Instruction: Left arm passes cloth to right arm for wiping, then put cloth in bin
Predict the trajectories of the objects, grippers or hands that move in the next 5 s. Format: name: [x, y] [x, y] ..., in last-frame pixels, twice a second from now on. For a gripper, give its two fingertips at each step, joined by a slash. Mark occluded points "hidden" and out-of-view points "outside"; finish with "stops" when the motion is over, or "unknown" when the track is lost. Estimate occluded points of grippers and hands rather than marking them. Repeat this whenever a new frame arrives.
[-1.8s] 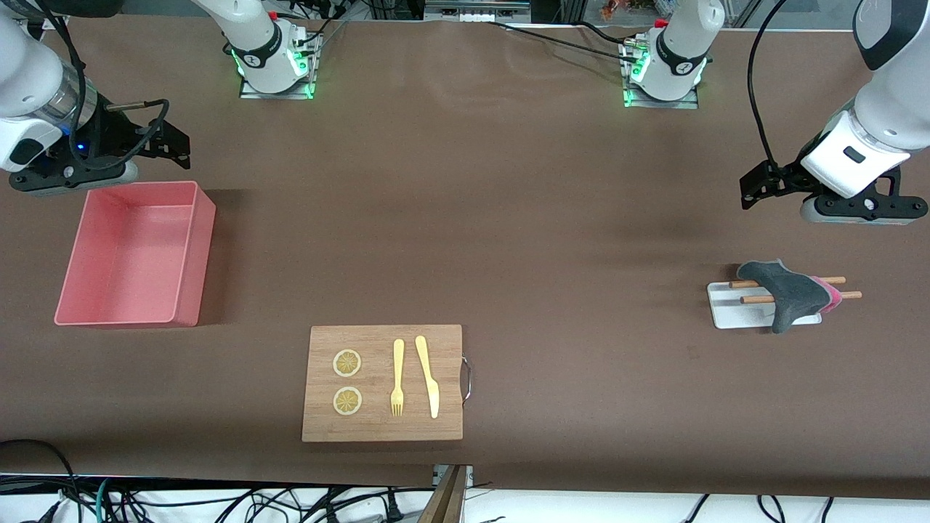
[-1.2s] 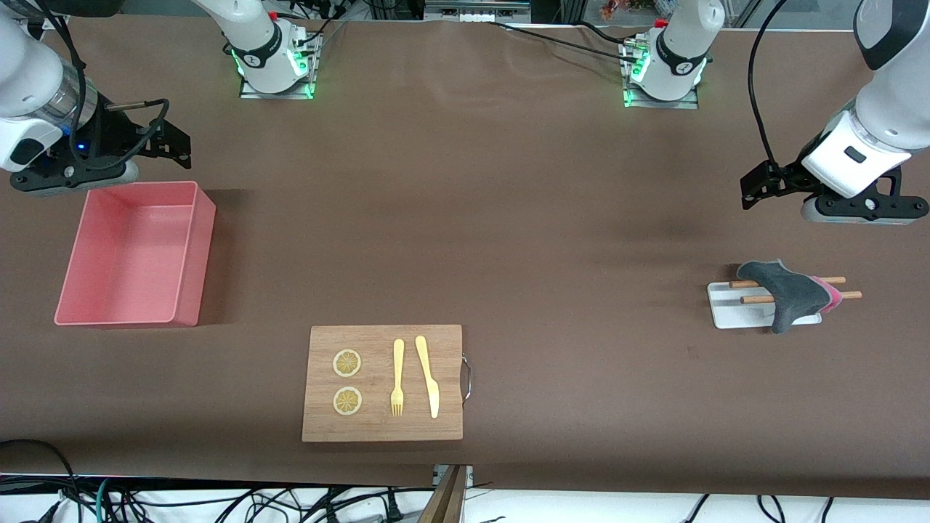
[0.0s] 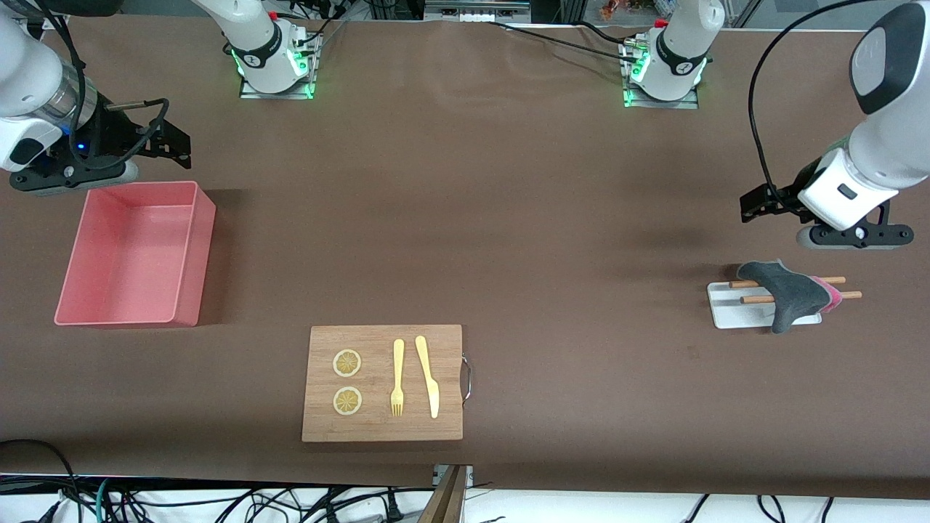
robot's left gripper: [745, 217]/[799, 216] [791, 246]/[839, 238] [808, 251]/[846, 241] [817, 275]/[851, 274] [804, 303]/[828, 303] [790, 305]/[817, 307] [778, 297]/[801, 299] [778, 295]/[800, 296] [776, 296]/[797, 297] stops

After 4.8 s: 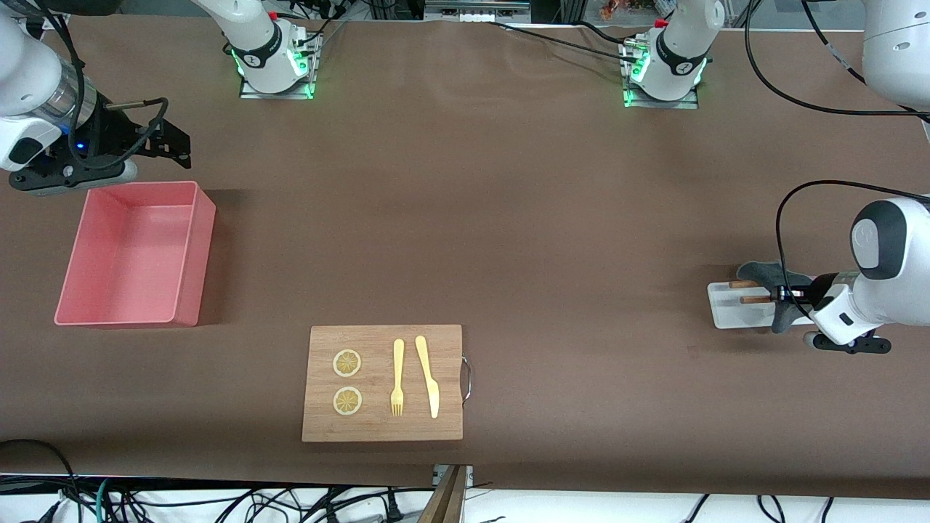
grey and pink cloth: [789, 292] [788, 292] [786, 292] [771, 286] [722, 262] [633, 243] [569, 237] [504, 231] [479, 228] [479, 228] [464, 231]
robot's left gripper: [773, 295]/[794, 297] [778, 295]/[792, 296] [785, 296]/[787, 296] [791, 283]/[793, 283] [739, 256]/[741, 256] [641, 231]/[644, 230] [532, 221]/[534, 221] [484, 213]/[487, 213] stops
robot's right gripper: [131, 175]/[188, 166] [131, 175]/[188, 166] [131, 175]/[188, 166] [131, 175]/[188, 166] [130, 176]/[187, 167] [117, 177]/[173, 170] [186, 171]/[238, 155] [340, 131]/[380, 93] [380, 186]/[408, 140] [423, 237]/[448, 190] [452, 236]/[471, 202]

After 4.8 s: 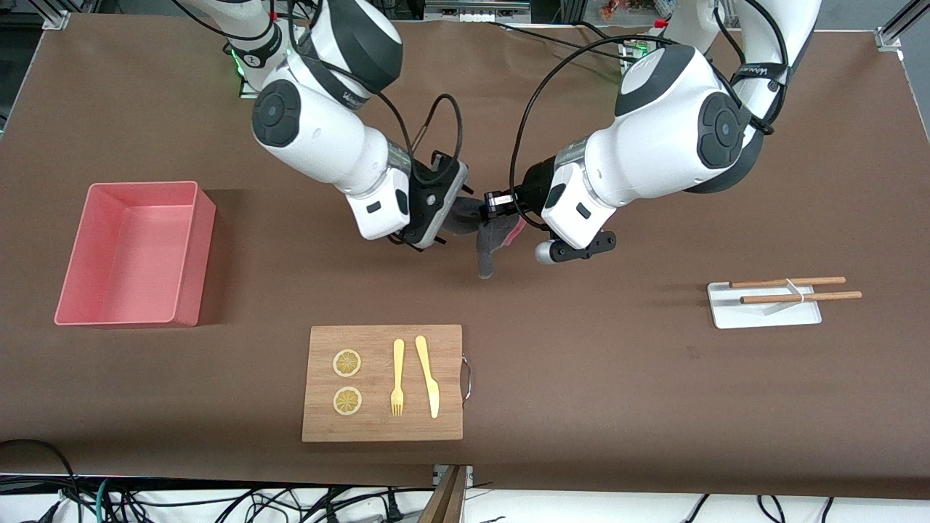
grey and pink cloth: [480, 228] [446, 235] [413, 241] [372, 250] [301, 269] [277, 289] [298, 298] [319, 306] [358, 297] [430, 282] [381, 285]
robot's left gripper: [483, 212]/[485, 212] [483, 212]/[485, 212] [480, 211]/[484, 210] [470, 211]/[505, 206] [557, 231]/[603, 221] [673, 235]/[720, 224] [686, 228]/[737, 217] stops
robot's right gripper: [443, 240]/[468, 195] [458, 229]/[467, 213] [434, 225]/[435, 224] [368, 231]/[369, 230] [272, 246]/[273, 245] [262, 270]/[263, 270] [280, 272]/[281, 271] [339, 271]/[340, 271] [399, 262]/[400, 261] [462, 243]/[463, 243] [424, 259]/[425, 259]

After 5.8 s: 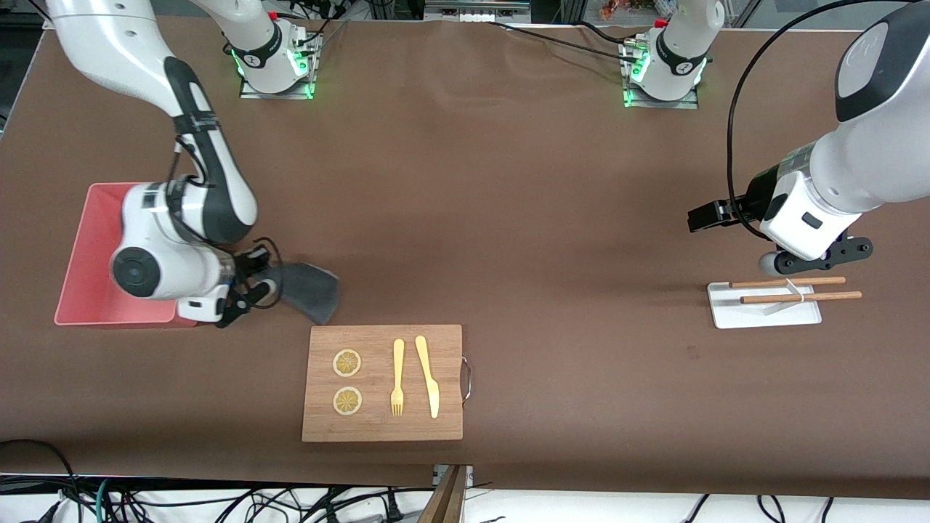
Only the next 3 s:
grey and pink cloth: [305, 291] [232, 268] [157, 237] [131, 247] [155, 266] stops
robot's left gripper: [692, 224]/[744, 215] [692, 224]/[744, 215] [692, 224]/[744, 214] [693, 224]/[745, 216] [719, 222]/[773, 227] [752, 213]/[810, 221] [755, 197]/[814, 206]
robot's right gripper: [263, 269]/[264, 268] [200, 239]/[201, 238] [109, 200]/[110, 199] [92, 217]/[93, 217] [117, 254]/[133, 242] [84, 235]/[132, 216] [93, 185]/[149, 173]

